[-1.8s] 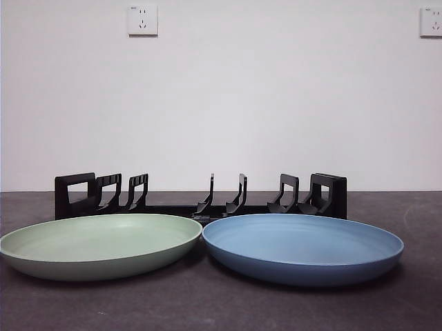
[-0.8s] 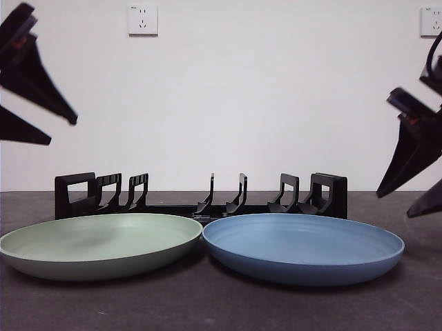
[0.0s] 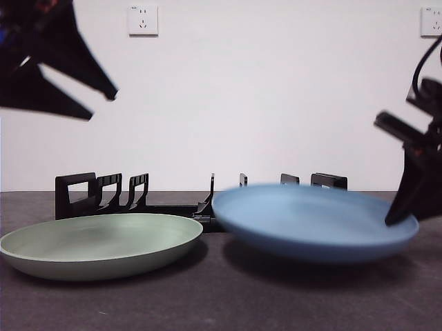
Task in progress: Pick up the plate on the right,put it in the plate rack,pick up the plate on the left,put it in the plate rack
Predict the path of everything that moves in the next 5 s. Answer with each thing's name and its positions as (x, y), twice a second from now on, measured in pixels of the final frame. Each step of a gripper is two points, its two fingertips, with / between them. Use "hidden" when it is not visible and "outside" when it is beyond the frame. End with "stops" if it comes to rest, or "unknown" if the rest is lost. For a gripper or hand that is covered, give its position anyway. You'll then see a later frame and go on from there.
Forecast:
blue plate: (315, 223) (313, 202) (313, 198) (313, 197) (311, 189) (295, 153) (238, 77) (168, 36) (135, 76) (132, 126) (127, 153)
left gripper: (114, 97)/(91, 117) (216, 135)/(201, 144) (258, 167)/(245, 173) (280, 191)/(269, 197) (285, 199)/(274, 207) (296, 153)/(288, 160) outside outside (146, 24)/(143, 26) (149, 79)/(146, 83) (146, 102)/(139, 111)
right gripper: (387, 223)/(394, 226) (386, 201)/(393, 205) (385, 197)/(392, 201) (386, 194)/(393, 199) (385, 184)/(392, 188) (380, 121)/(398, 138) (390, 59)/(418, 83) (402, 35)/(433, 58) (403, 37)/(433, 59) (404, 39)/(435, 60) (399, 44)/(429, 66)

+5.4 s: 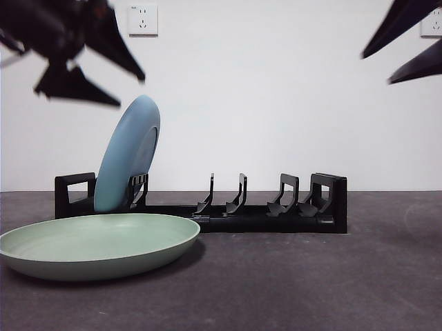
green plate: (99, 247) (99, 247) (99, 246) (113, 230) (179, 183) (241, 139) (260, 149) (307, 140) (325, 90) (263, 76) (238, 98)
left gripper: (144, 80)/(119, 105) outside outside outside outside (273, 114)/(254, 121) (298, 170)/(281, 177) (347, 120)/(334, 128) (364, 34)/(358, 40) (276, 16)/(272, 20) (250, 49)/(247, 53)
right gripper: (363, 56)/(389, 82) (238, 131)/(261, 151) (182, 223)/(205, 232) (208, 222)/(215, 224) (271, 165)/(278, 166) (321, 124)/(329, 126) (319, 110)/(333, 118) (358, 64)/(376, 80) (424, 10)/(441, 28) (422, 13)/(441, 30) (420, 17)/(441, 33)

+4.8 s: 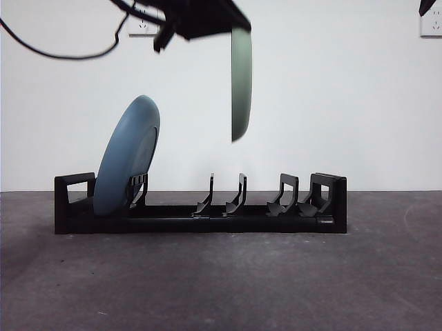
green plate: (241, 81) (235, 119) (230, 150) (236, 159) stops
left gripper: (251, 28)/(247, 32) (249, 75)/(247, 79) (249, 111)/(247, 115) (260, 119)/(232, 134) outside outside outside outside outside outside outside
right gripper: (421, 15)/(441, 32) (419, 19)/(441, 34) (419, 19)/(441, 34) (394, 15)/(423, 26) (405, 31)/(411, 33) (423, 10)/(427, 12) outside outside outside outside outside

